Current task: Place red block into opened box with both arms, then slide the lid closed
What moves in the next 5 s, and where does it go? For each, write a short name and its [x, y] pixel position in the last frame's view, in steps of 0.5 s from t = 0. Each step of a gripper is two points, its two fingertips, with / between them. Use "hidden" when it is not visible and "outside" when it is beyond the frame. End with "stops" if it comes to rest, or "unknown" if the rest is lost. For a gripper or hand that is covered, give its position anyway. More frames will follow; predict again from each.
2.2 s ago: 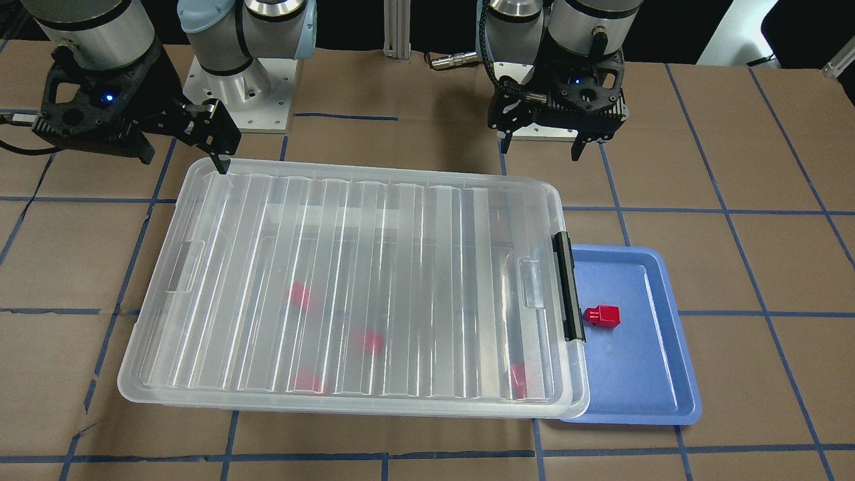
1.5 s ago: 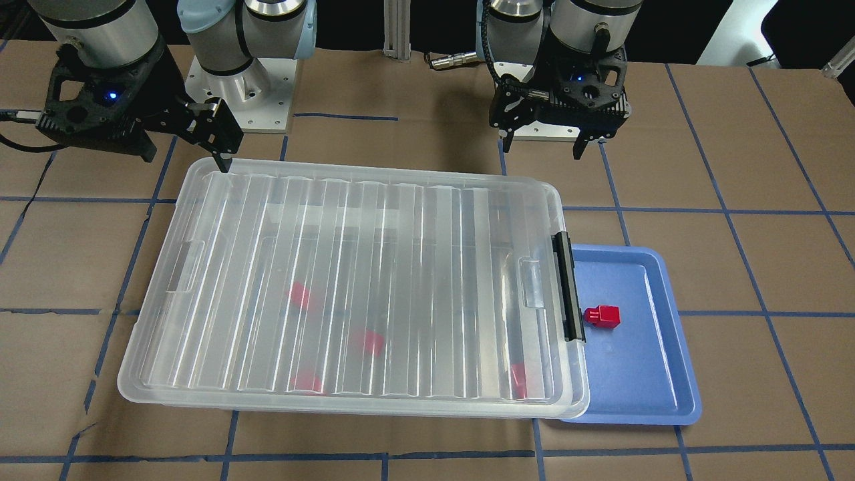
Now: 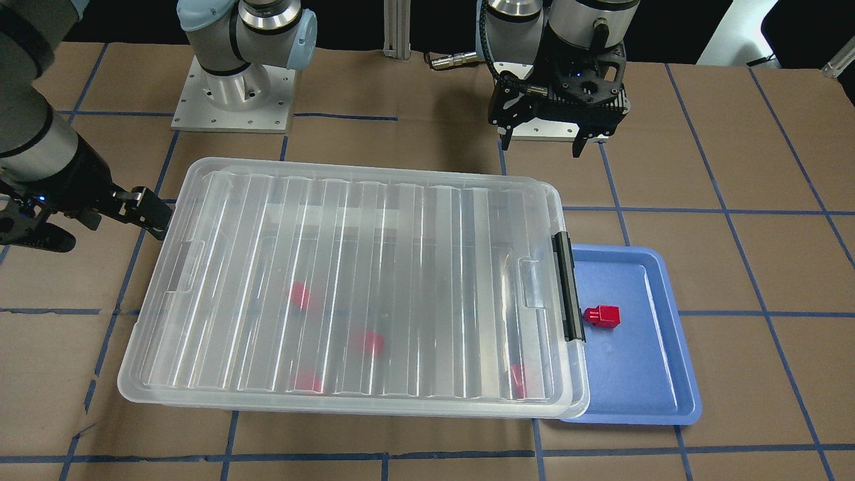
clear plastic lid: [363, 285] [363, 285] [355, 284] [342, 282] [330, 281] [312, 280] [290, 280] [270, 279] [251, 279] [235, 278] [227, 277]
robot's left gripper: [571, 153]/[507, 146] [571, 150]/[507, 143] [569, 150]/[505, 143] [568, 151]/[505, 144] [572, 161]/[510, 145] [595, 189]/[544, 156] [638, 223]/[604, 177] [655, 270]/[633, 224] [638, 306]/[623, 260] [614, 332]/[604, 287] [607, 341]/[599, 297]
robot's right gripper: [162, 232]/[100, 223] [180, 249]/[123, 240] [182, 246]/[126, 237] [172, 245]/[114, 235] [157, 242]/[97, 234] [134, 241]/[70, 238] [116, 245]/[50, 246] [92, 242]/[25, 245] [73, 241]/[4, 244] [53, 238]/outside [41, 236]/outside

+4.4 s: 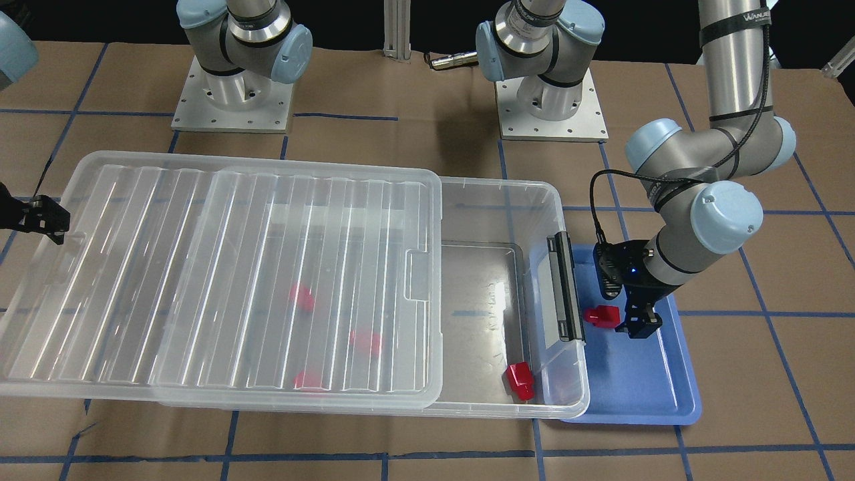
red block: [603, 317] [603, 317] [604, 313] [611, 302] [595, 273] [566, 233] [542, 248] [517, 268] [498, 286] [495, 296] [495, 298]
robot's left gripper: [618, 328]/[607, 283] [605, 341]/[598, 297] [607, 332]/[604, 311] [614, 323]/[610, 306] [627, 273]/[622, 255] [582, 241]/[577, 223] [522, 246]/[520, 227] [511, 272]/[510, 253] [504, 297]/[503, 279] [498, 304]/[498, 287] [502, 313]/[500, 267]
robot's right gripper: [57, 239]/outside [43, 236]/outside [15, 234]/outside [47, 214]/outside [124, 180]/[50, 168] [193, 169]/[123, 157] [208, 168]/[137, 157] stops

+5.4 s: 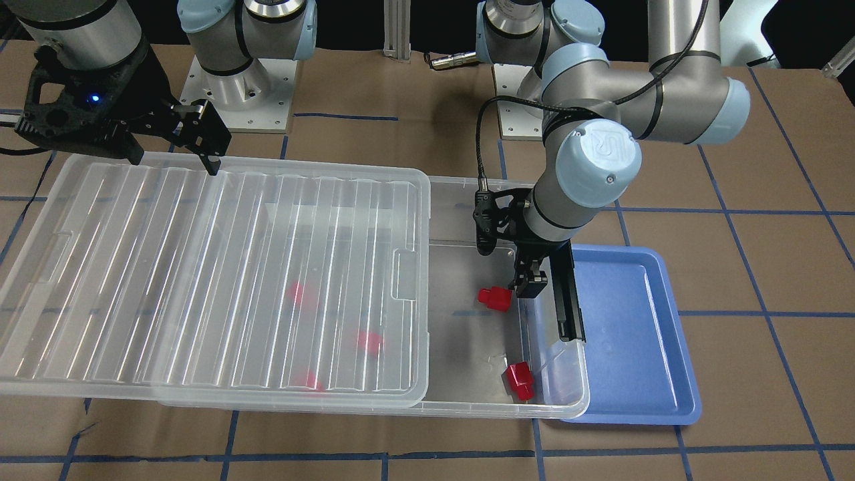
clear plastic lid: [223, 277] [223, 277] [223, 277] [223, 277] [223, 277] [223, 277] [224, 277] [227, 277] [230, 278] [242, 279] [264, 280]
robot's left gripper: [512, 285]/[509, 235] [528, 235]/[521, 182] [562, 216]/[538, 165] [612, 186]/[559, 150] [618, 169]/[553, 159] [618, 162]/[554, 160] stops
robot's right gripper: [213, 170]/[142, 160] [213, 170]/[142, 161] [200, 173]/[127, 166] [97, 183]/[20, 181] outside outside [2, 234]/outside [21, 228]/outside [33, 225]/outside [52, 228]/outside [71, 230]/[14, 228]

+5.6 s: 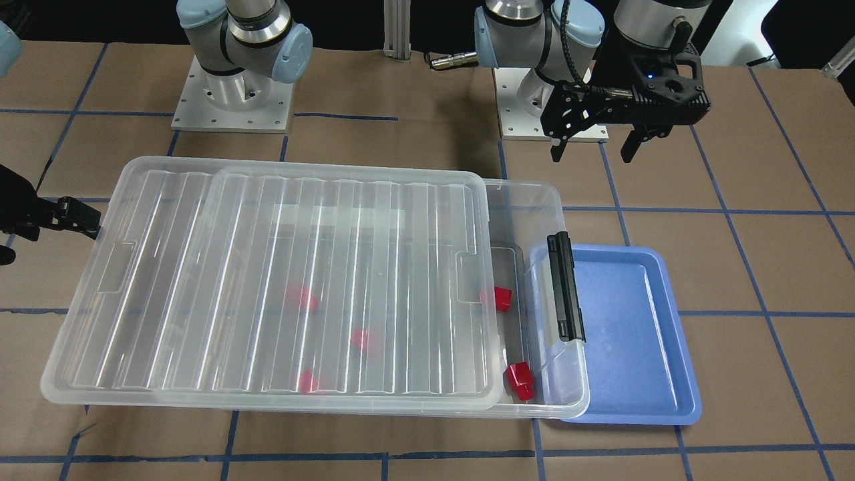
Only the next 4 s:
clear plastic lid: [289, 282] [321, 282] [341, 283] [355, 283] stops
robot's right gripper: [98, 234]/[40, 235] [127, 239]/[69, 240] [147, 241]/[92, 242] [159, 242]/[103, 245] [142, 245]/[83, 248] [90, 227]/[19, 228] [126, 184]/[51, 181] [199, 170]/[126, 162] [221, 168]/[149, 160]

